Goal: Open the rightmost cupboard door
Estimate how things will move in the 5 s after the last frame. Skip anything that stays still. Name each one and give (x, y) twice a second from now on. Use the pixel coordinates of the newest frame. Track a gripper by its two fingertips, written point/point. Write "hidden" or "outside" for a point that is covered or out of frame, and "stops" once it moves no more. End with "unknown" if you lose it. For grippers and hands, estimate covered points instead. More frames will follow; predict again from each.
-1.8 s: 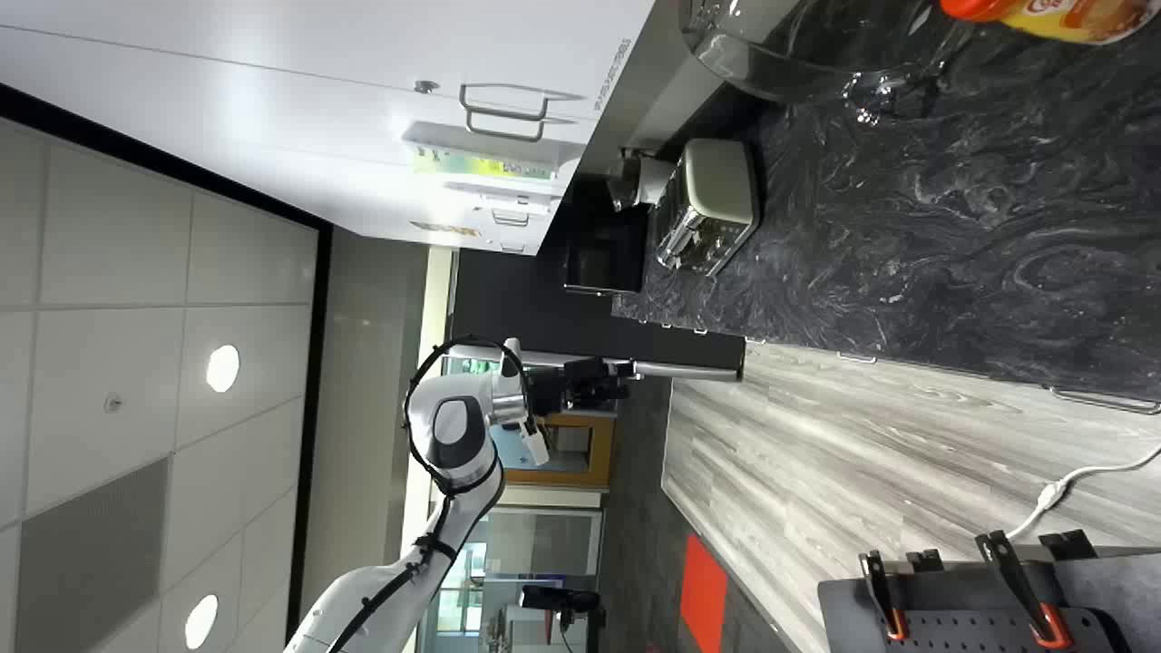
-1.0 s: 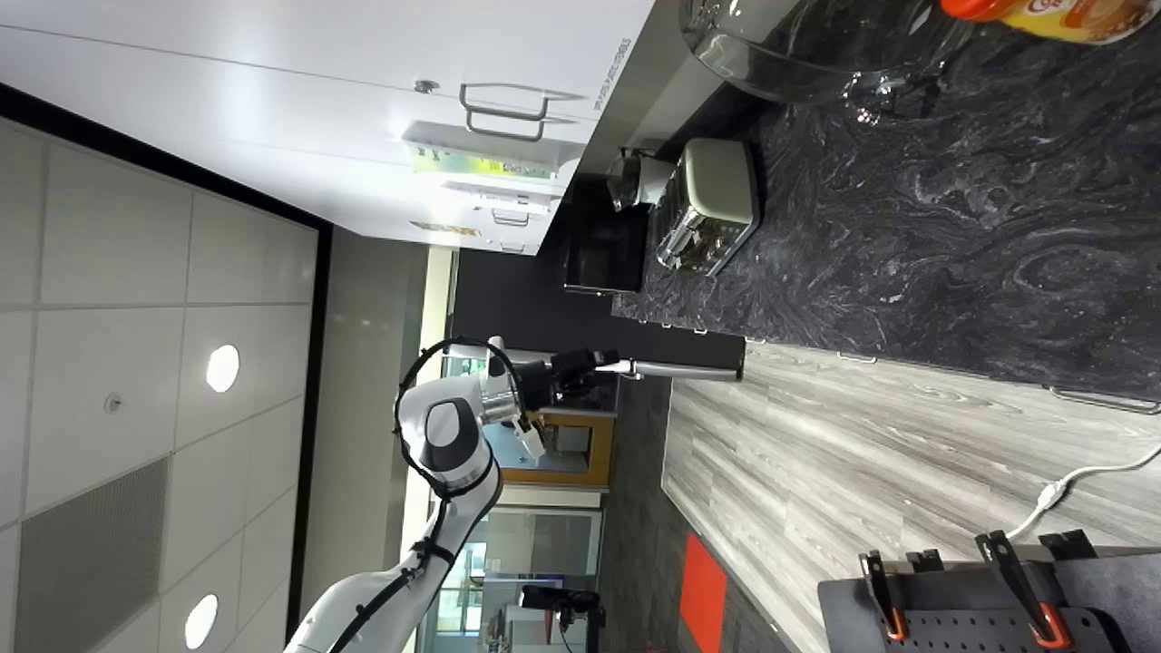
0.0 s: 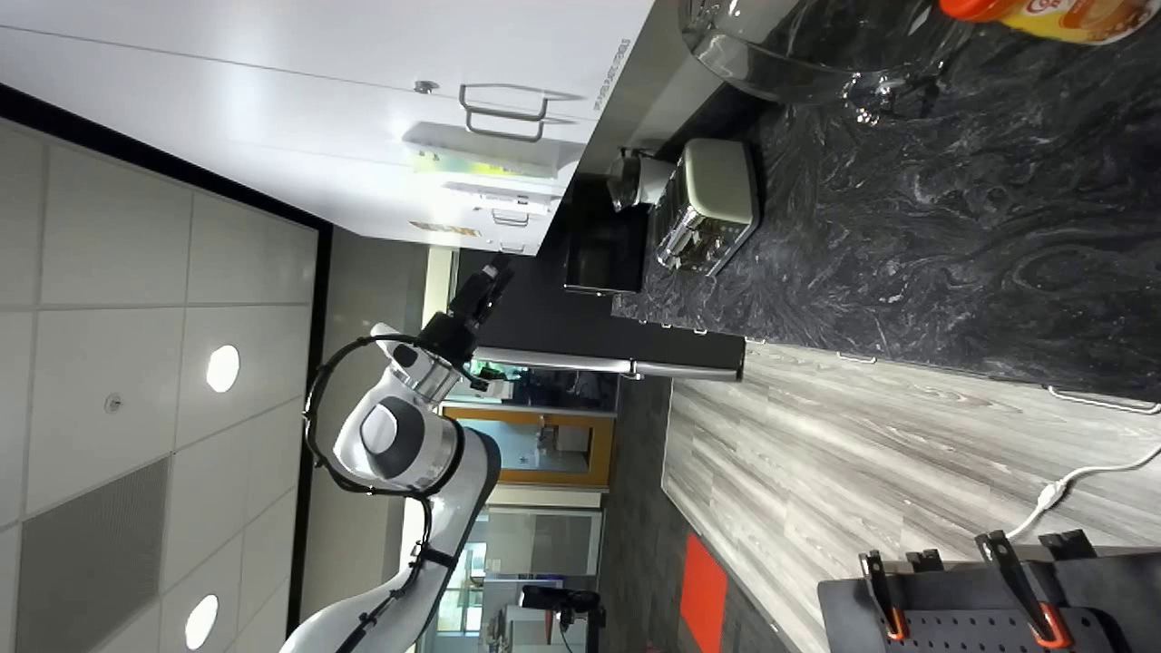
white cupboard door with metal handle: (359, 40) (359, 40) (359, 40) (359, 40) (359, 40) (359, 40) (359, 40) (359, 40) (357, 43) (346, 60) (334, 81)
gripper: (505, 255)/(510, 270) (503, 252)/(508, 265) (462, 223)/(474, 234) (465, 171)/(477, 186) (470, 139)/(480, 157) (469, 123)/(477, 143) (472, 112)/(481, 133) (480, 100)/(483, 110) (480, 102)/(481, 104) (477, 128)/(478, 130) (472, 174)/(472, 175)

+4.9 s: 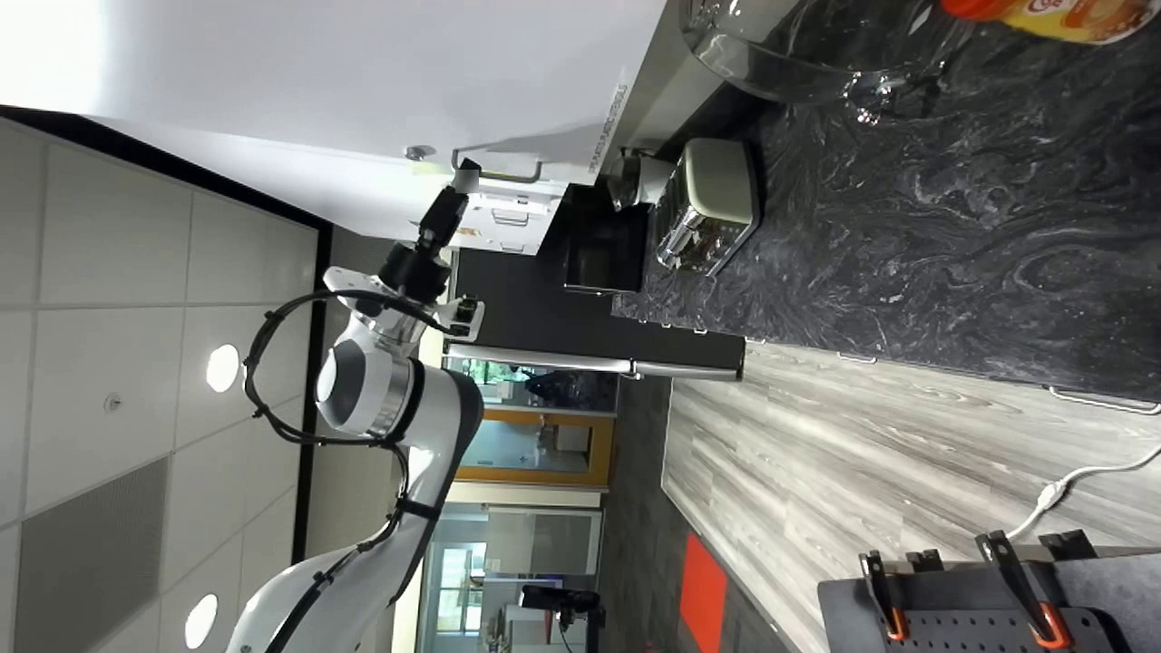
white cupboard door with metal handle: (336, 76) (329, 95) (325, 111) (323, 124) (323, 136) (323, 148) (324, 158) (324, 169) (325, 177) (325, 182) (325, 186)
gripper: (473, 162)/(474, 163) (467, 201)/(468, 201) (462, 231)/(463, 231) (457, 254)/(458, 254) (454, 270)/(455, 269) (448, 293)/(449, 292) (438, 323)/(440, 320) (433, 338)/(436, 333) (428, 374)/(435, 341) (426, 397)/(434, 350) (421, 408)/(430, 362)

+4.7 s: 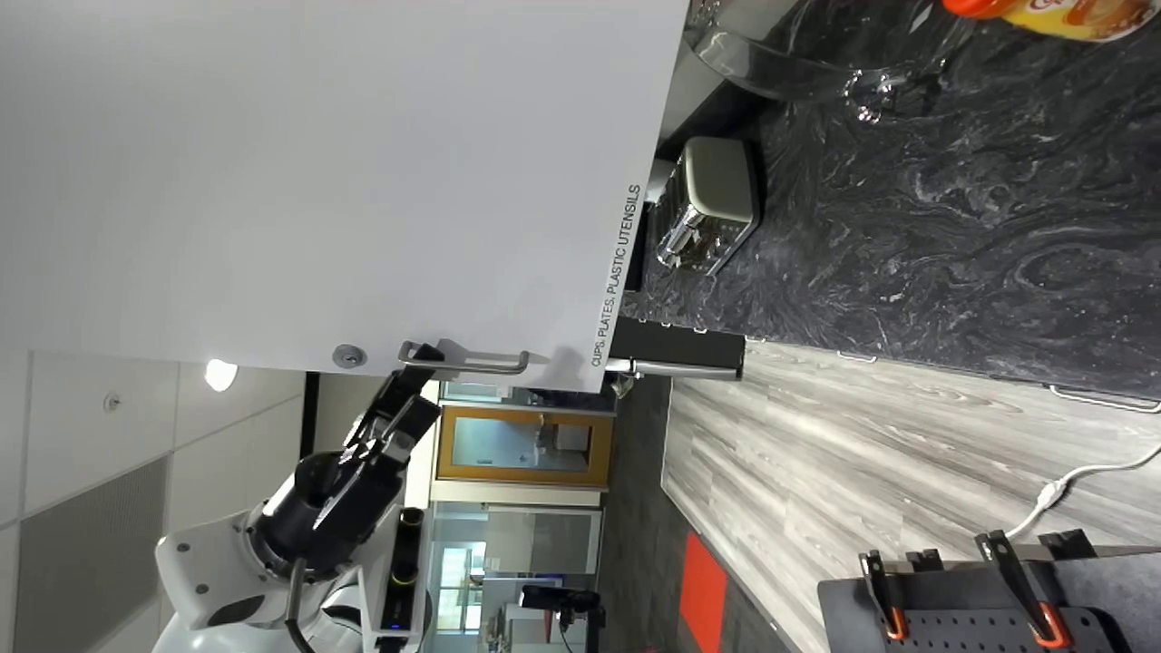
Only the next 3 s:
gripper: (425, 399)/(433, 352) (417, 414)/(427, 369) (400, 415)/(412, 381) (345, 414)/(365, 387) (226, 459)/(267, 432) (279, 444)/(308, 434) (341, 440)/(359, 439)

